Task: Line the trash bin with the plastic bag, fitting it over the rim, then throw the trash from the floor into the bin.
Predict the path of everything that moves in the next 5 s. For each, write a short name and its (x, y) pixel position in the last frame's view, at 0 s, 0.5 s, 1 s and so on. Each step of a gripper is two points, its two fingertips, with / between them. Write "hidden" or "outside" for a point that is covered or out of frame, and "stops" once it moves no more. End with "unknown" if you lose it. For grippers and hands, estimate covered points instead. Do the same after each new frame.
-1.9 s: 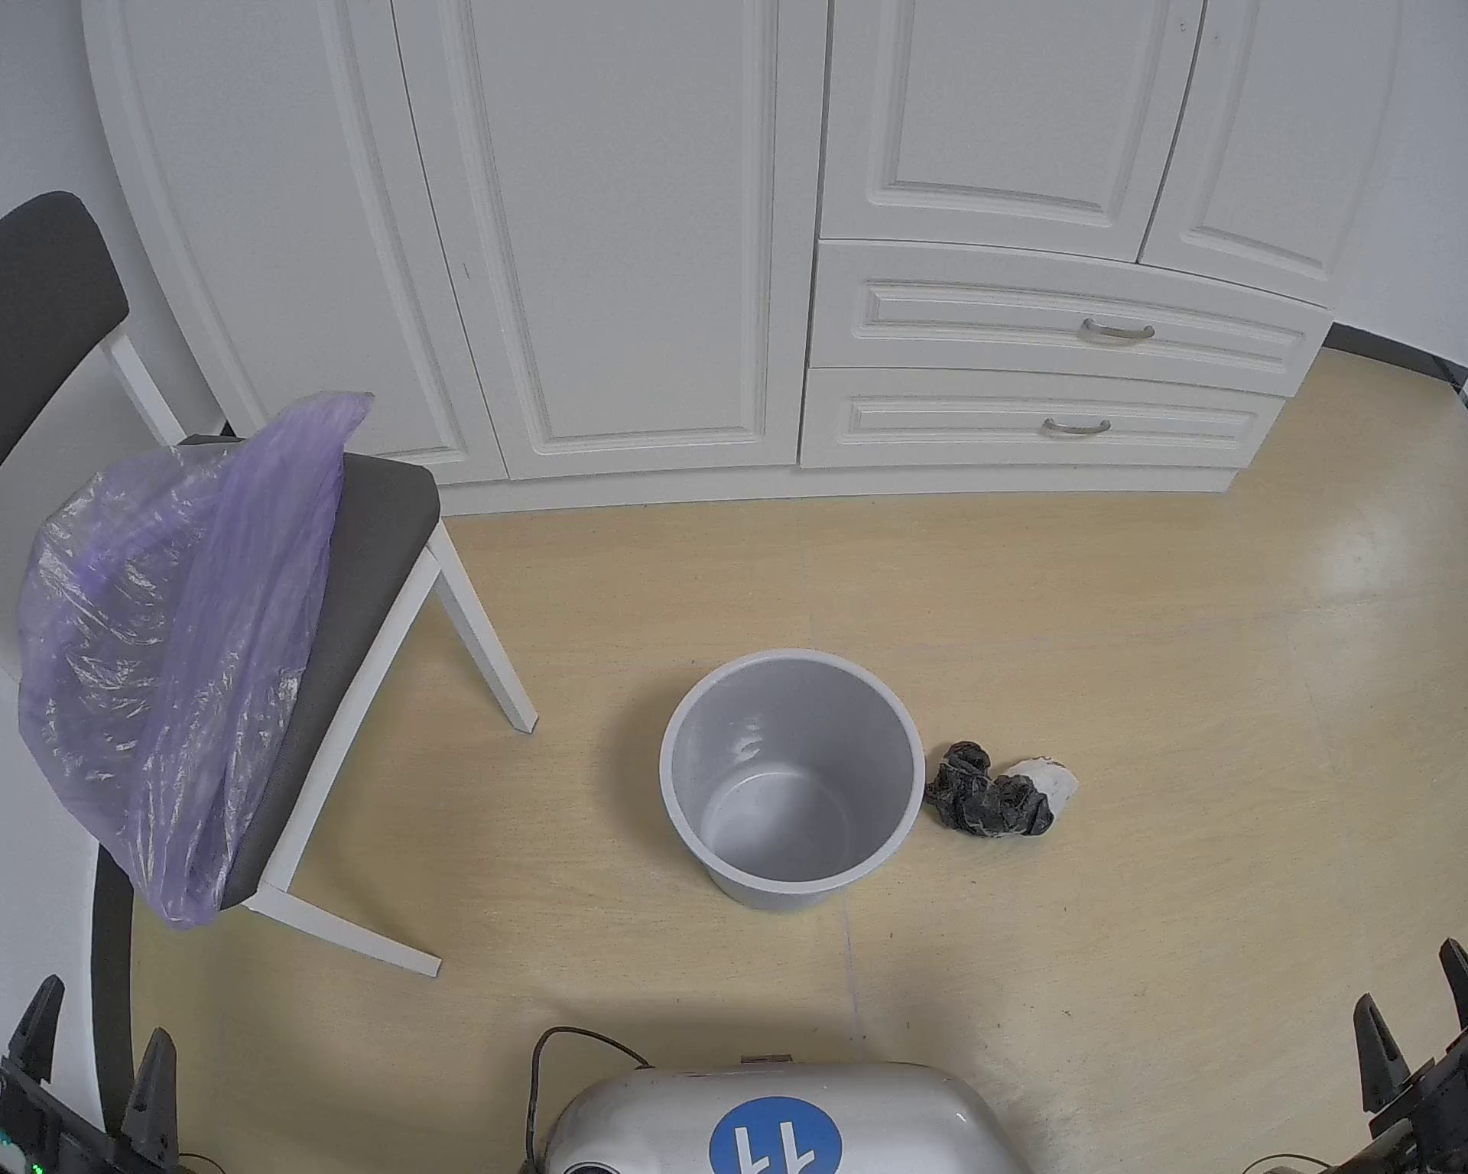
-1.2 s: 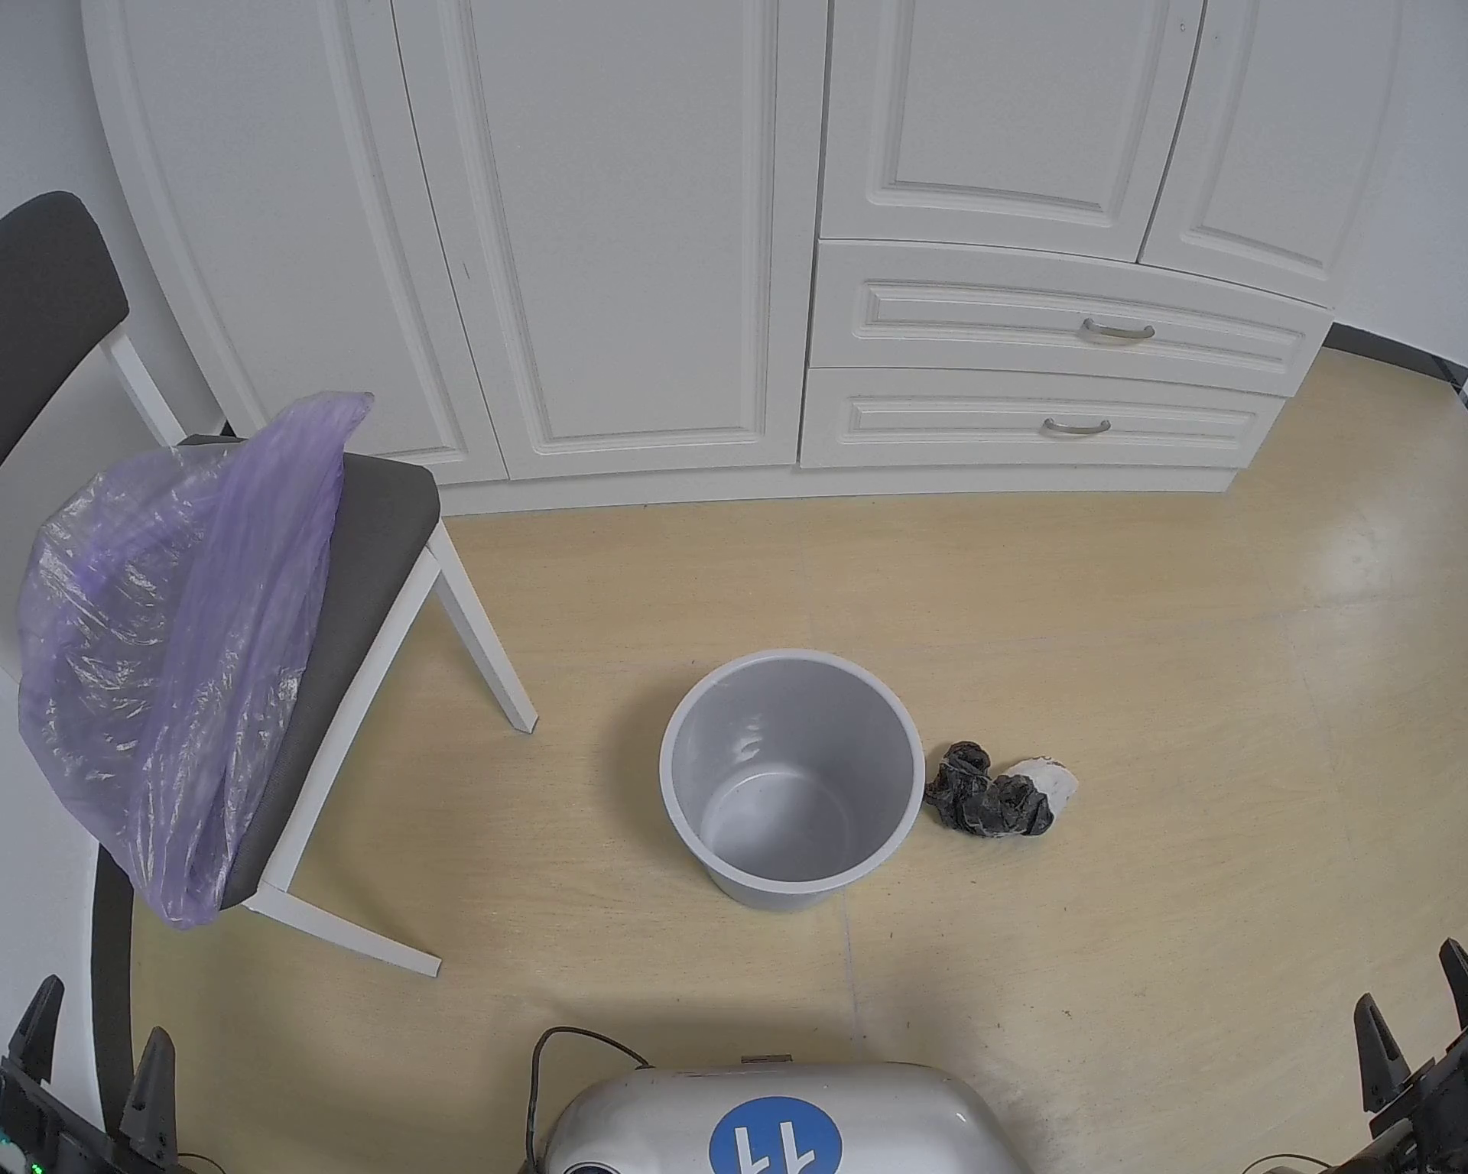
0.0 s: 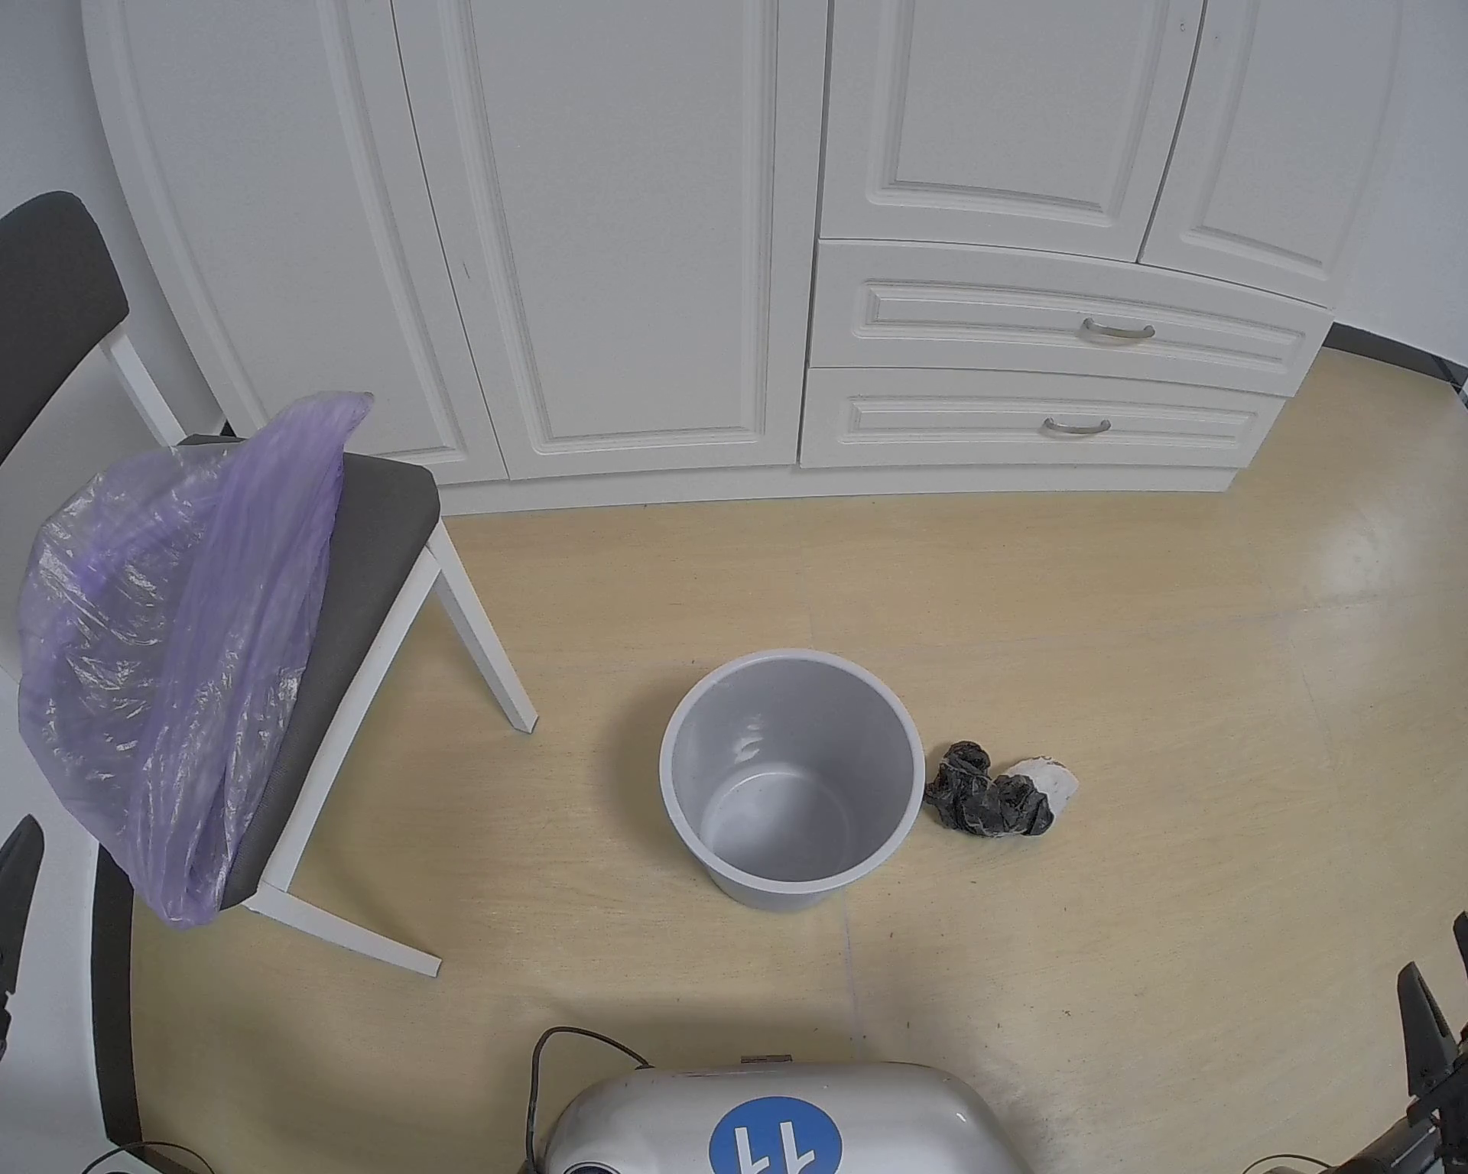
purple plastic bag: (183, 647) (183, 647) (183, 647) (183, 647) (183, 647) (183, 647) (183, 647) (183, 647) (183, 635) (183, 620) (189, 604)
robot's left gripper: outside/(38, 831) outside/(92, 745) (21, 682)/(127, 717) (13, 695)/(118, 743) outside/(87, 805) outside/(90, 912) (60, 783)/(163, 896) (95, 778)/(192, 882) (99, 769)/(193, 866) (96, 766)/(187, 862) (132, 807)/(138, 813)
robot's right gripper: (1408, 967)/(1459, 922) (1460, 765)/outside (1346, 610)/(1446, 574) (1272, 677)/(1375, 643) (1229, 640)/(1327, 621) (1214, 690)/(1313, 654) (1208, 719)/(1310, 673) (1192, 744)/(1295, 695) stops

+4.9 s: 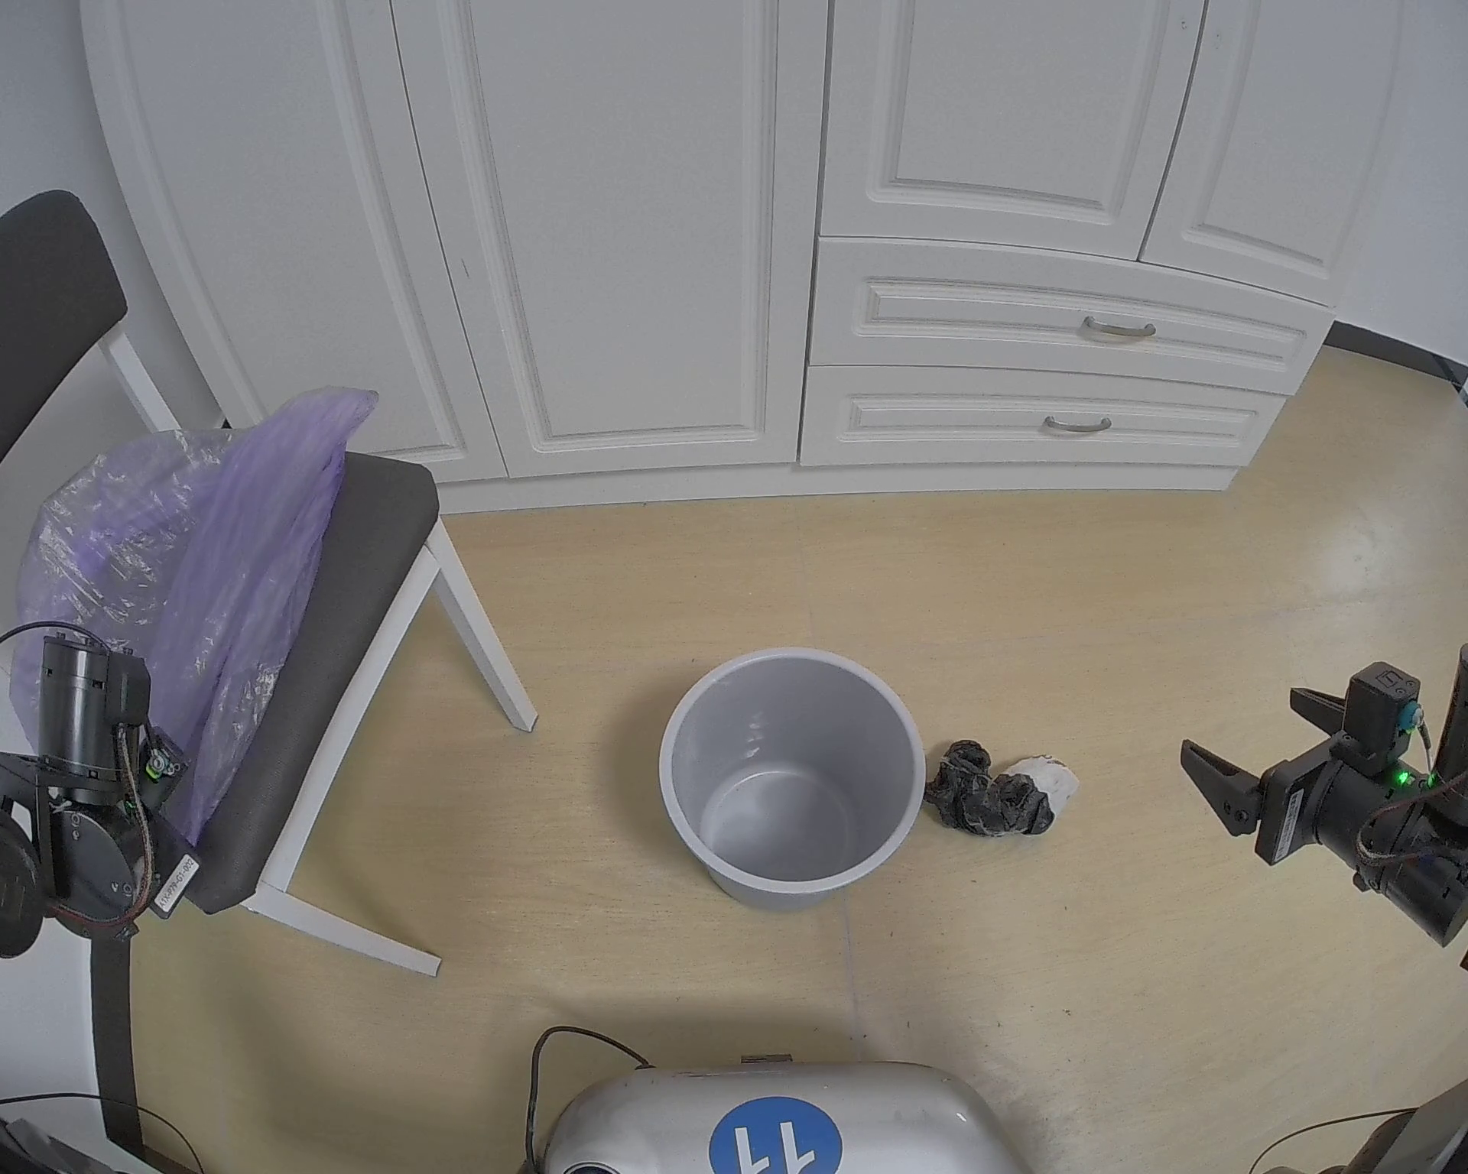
purple plastic bag: (183, 608) (210, 591) (273, 564) (361, 530) (498, 664) (647, 841) (612, 900) (532, 931) (452, 961) (436, 986) (408, 992)
robot's left gripper: (135, 809)/(140, 814) (173, 728)/(179, 733) (287, 596)/(294, 597) (434, 537)/(442, 539) (551, 708)/(560, 720) (450, 779)/(457, 796) (376, 712)/(381, 729) (140, 765)/(136, 793) outside outside outside
robot's right gripper: (1189, 748)/(1292, 698) (1192, 748)/(1296, 694) (1219, 752)/(1321, 699) (1115, 640)/(1228, 598) (1014, 633)/(1135, 592) (954, 778)/(1078, 702) (975, 930)/(1086, 843) (900, 912)/(1013, 840) (815, 923)/(930, 855) (841, 966)/(950, 880) (822, 1012)/(929, 911)

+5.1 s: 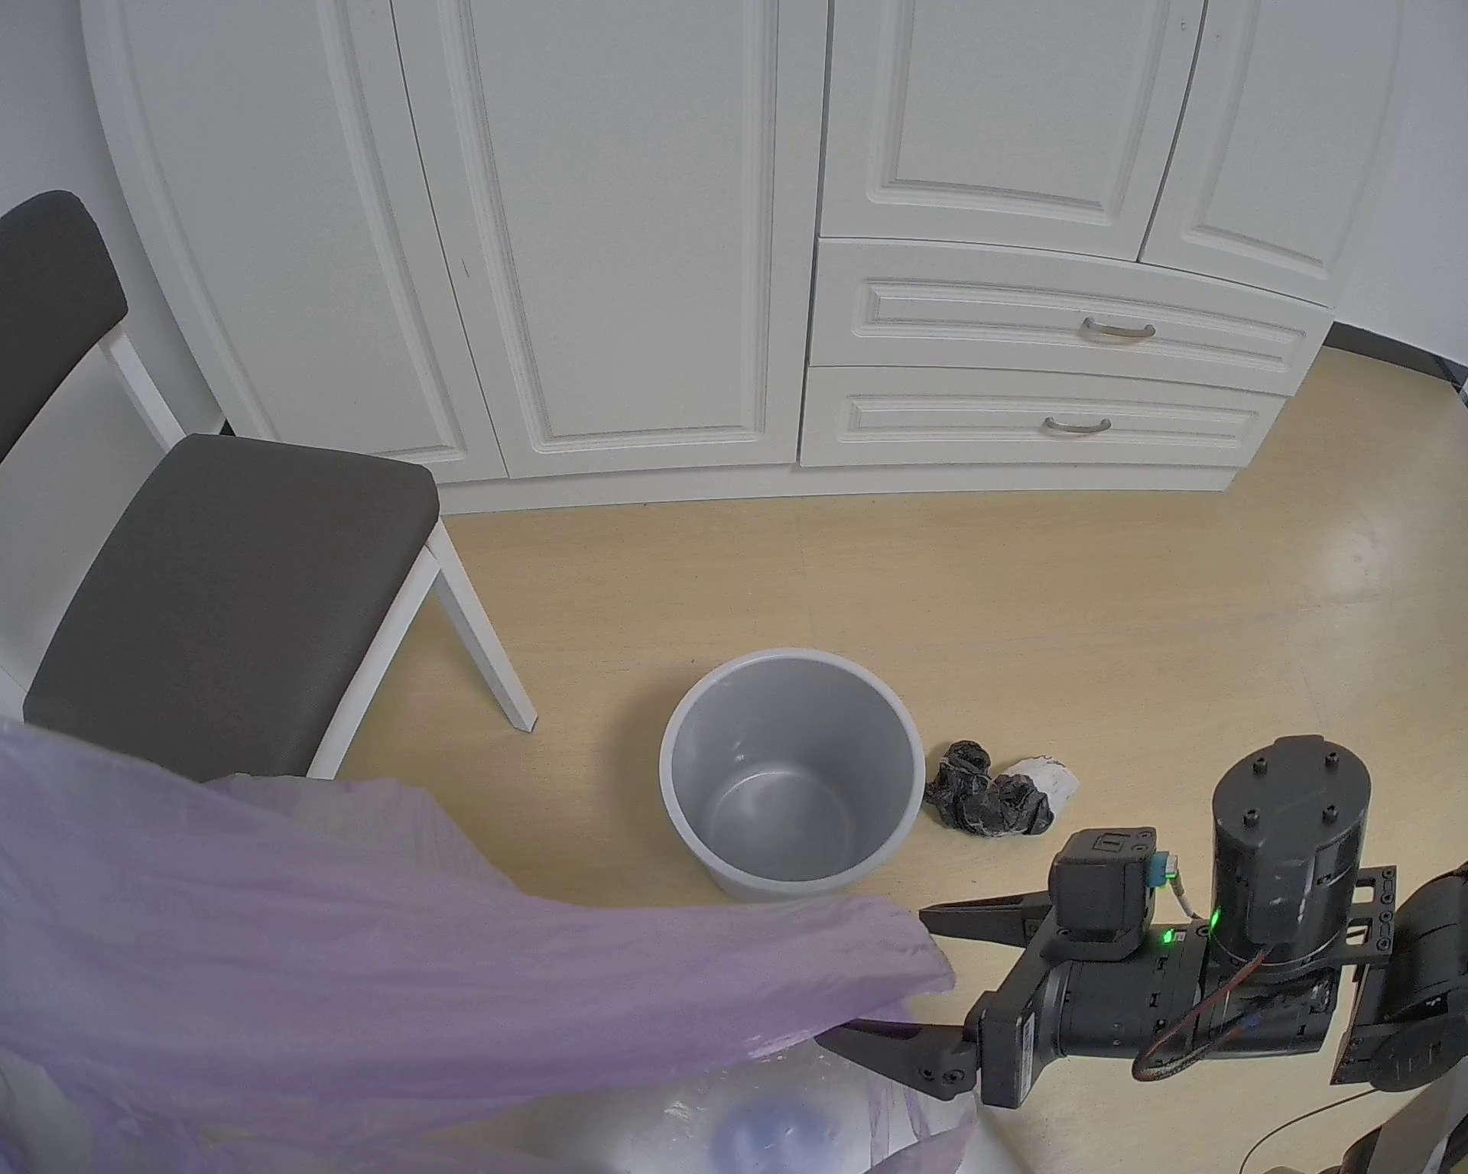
purple plastic bag: (401, 993) (367, 1016) (378, 1016) (486, 922) (750, 851) (876, 769) (885, 796) (906, 853) (860, 885) (807, 869) (814, 830)
robot's left gripper: outside outside outside (12, 950)/(8, 986) (402, 838)/(404, 860) (575, 762)/(584, 769) (499, 737)/(508, 741) (510, 746)/(518, 752) (458, 767)/(464, 774) (410, 757)/(415, 764) (414, 749)/(419, 756)
robot's right gripper: (819, 1023)/(924, 921) (784, 1058)/(886, 946) (820, 1027)/(825, 1020) (911, 892)/(917, 887) (1076, 614)/(1081, 614) (1173, 552)/(1179, 552) (1220, 719)/(1227, 714) (1264, 792)/(1270, 785) (1226, 844)/(1230, 836) (1253, 842)/(1257, 835) (1258, 837)/(1262, 830)

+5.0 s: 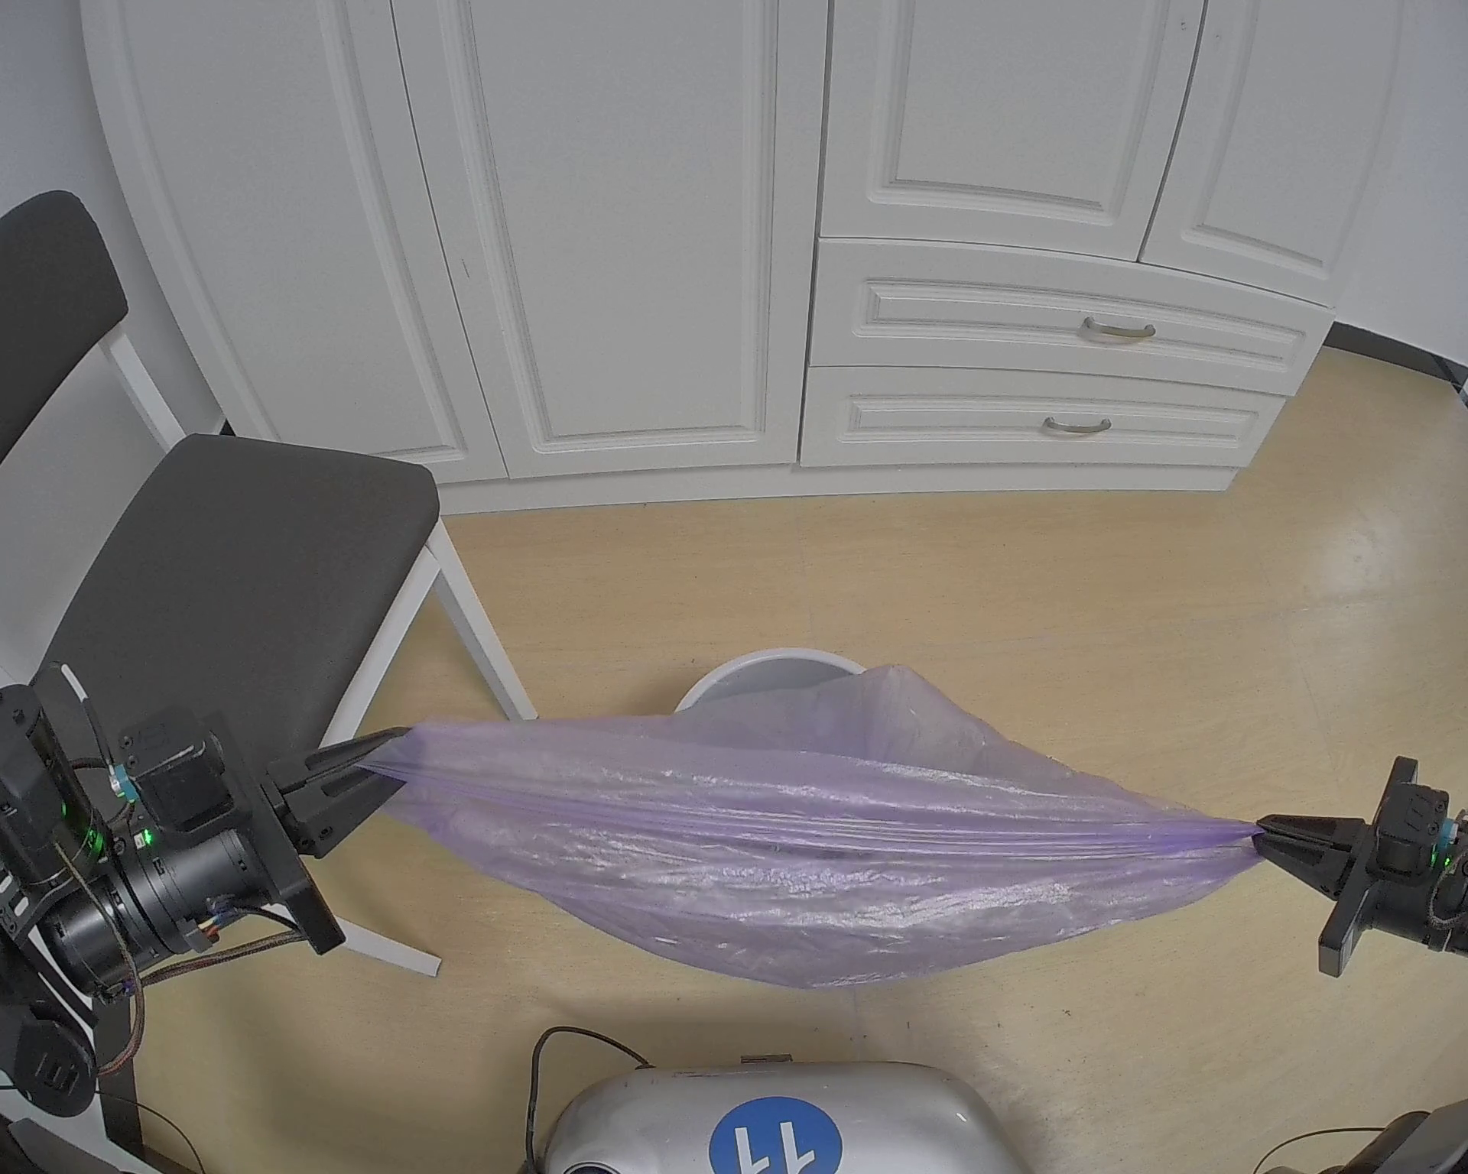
purple plastic bag: (814, 830) (830, 890) (860, 975) (831, 996) (804, 973) (778, 882) (752, 791) (856, 778) (827, 775) (754, 788) (748, 777)
robot's left gripper: (414, 749)/(419, 756) (512, 806)/(518, 816) (621, 928)/(626, 940) (706, 945)/(711, 957) (760, 843)/(767, 852) (744, 681)/(753, 686) (755, 553)/(762, 552) (816, 647)/(822, 646) (712, 696)/(718, 694) (614, 693)/(620, 692) (594, 669)/(599, 667)
robot's right gripper: (1258, 837)/(1262, 830) (1265, 819)/(1269, 811) (1218, 801)/(1222, 794) (1050, 870)/(1056, 862) (964, 843)/(970, 835) (894, 754)/(901, 750) (917, 704)/(924, 701) (977, 706)/(984, 703) (914, 735)/(921, 733) (804, 806)/(811, 806) (828, 709)/(834, 711)

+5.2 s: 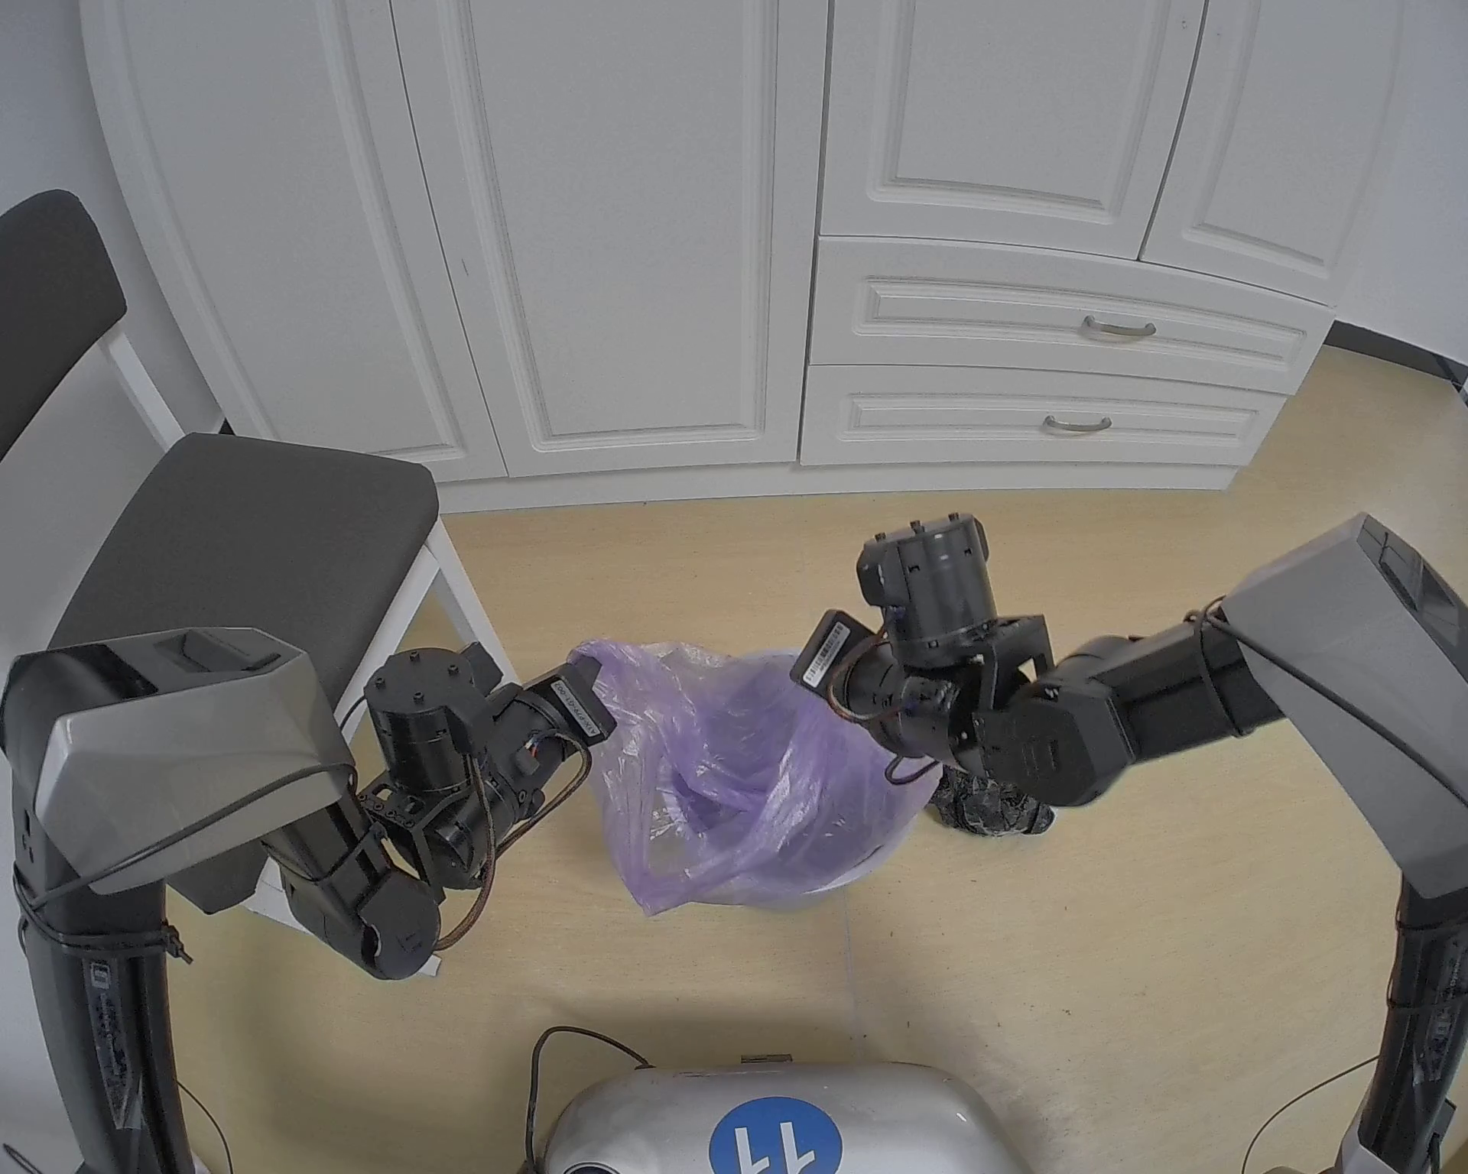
purple plastic bag: (752, 770) (758, 772) (764, 774) (778, 777) (825, 787) (844, 780) (844, 761) (807, 784) (764, 761) (768, 775) (778, 793)
robot's left gripper: (589, 667)/(594, 665) (534, 640)/(538, 637) (582, 634)/(587, 632) (666, 729)/(672, 727) (751, 714)/(757, 713) (758, 631)/(763, 627) (677, 637)/(680, 633) (659, 678)/(662, 674) (607, 636)/(610, 632) (620, 676)/(624, 673) (559, 736)/(565, 737)
robot's right gripper: (823, 672)/(828, 675) (763, 689)/(768, 692) (799, 715)/(804, 718) (933, 707)/(939, 708) (1041, 735)/(1046, 734) (1144, 732)/(1148, 730) (1121, 728)/(1126, 726) (989, 724)/(995, 724) (861, 731)/(865, 733) (894, 730)/(899, 731) (1031, 777)/(1036, 775)

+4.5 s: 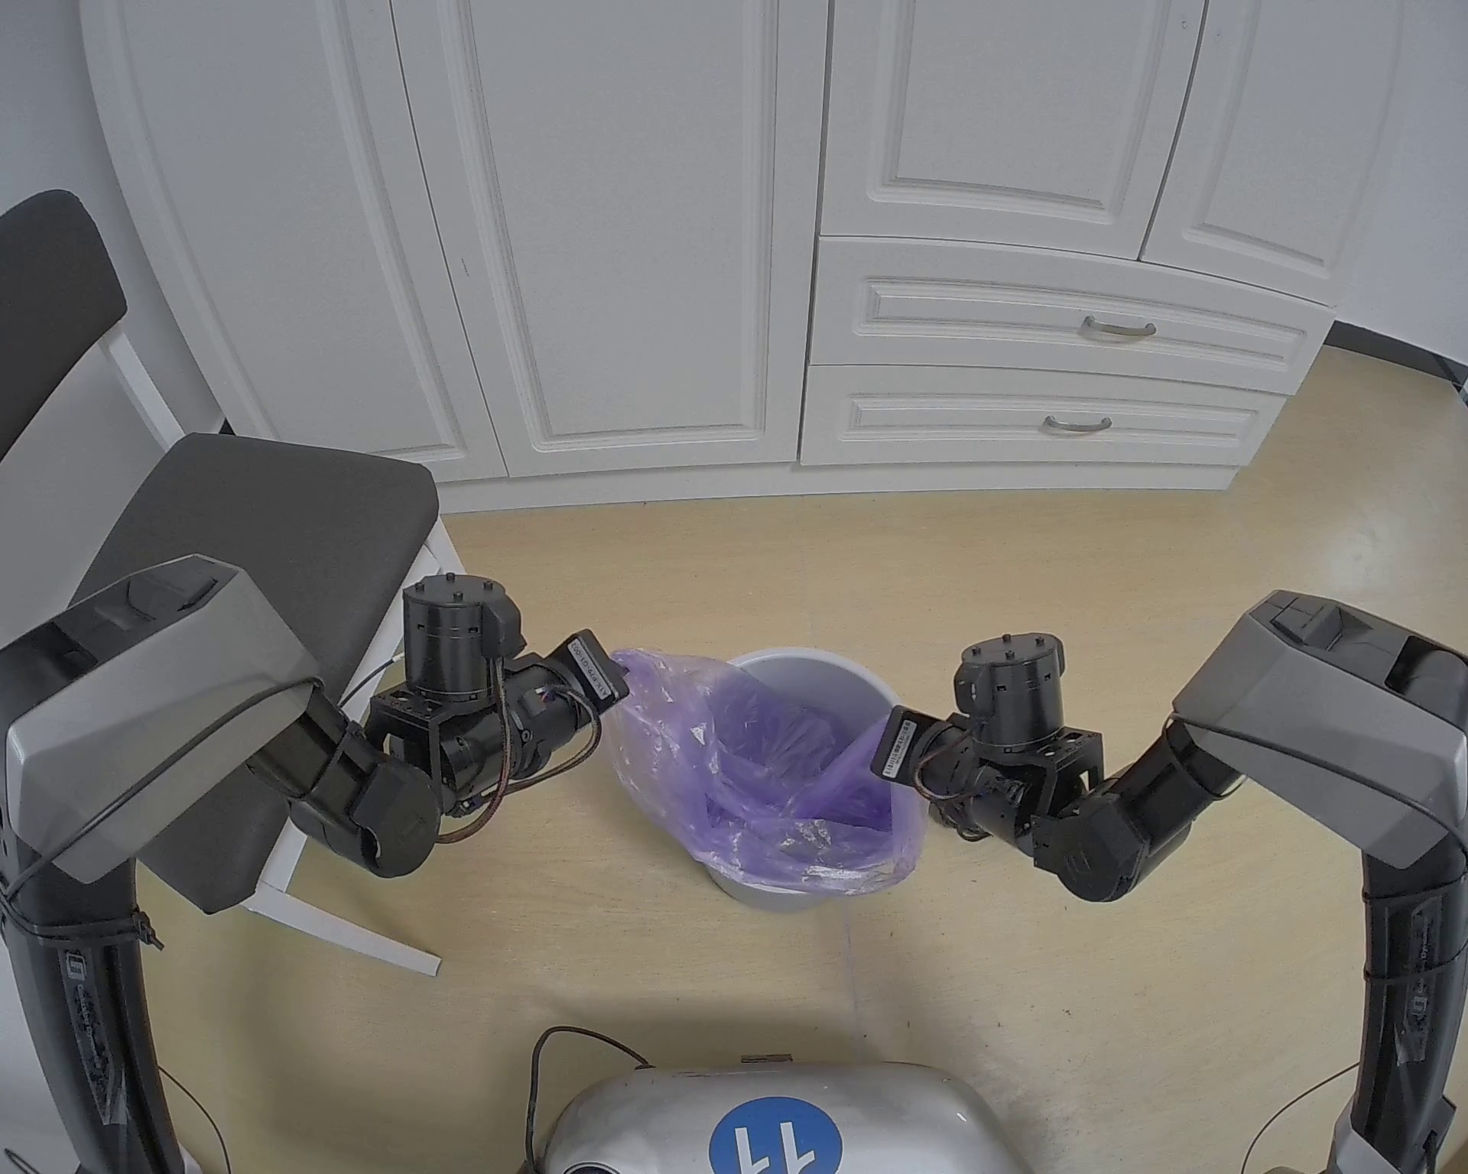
purple plastic bag: (768, 775) (778, 793) (788, 812) (798, 830) (784, 825) (778, 809) stops
robot's left gripper: (620, 676)/(624, 673) (559, 736)/(565, 737) (523, 766)/(529, 767) (542, 835)/(547, 838) (541, 804)/(546, 806) (537, 750)/(542, 751) (570, 773)/(575, 774) (582, 767)/(587, 767) (583, 742)/(589, 743) (525, 736)/(616, 738) (514, 738)/(611, 741)
robot's right gripper: (894, 730)/(899, 731) (1031, 777)/(1036, 775) (1068, 808)/(1072, 805) (1067, 879)/(1071, 875) (1013, 847)/(1017, 844) (977, 801)/(982, 799) (1007, 839)/(1012, 835) (958, 881)/(1048, 817) (911, 862)/(1005, 787) (774, 918)/(877, 827) (763, 859)/(863, 788)

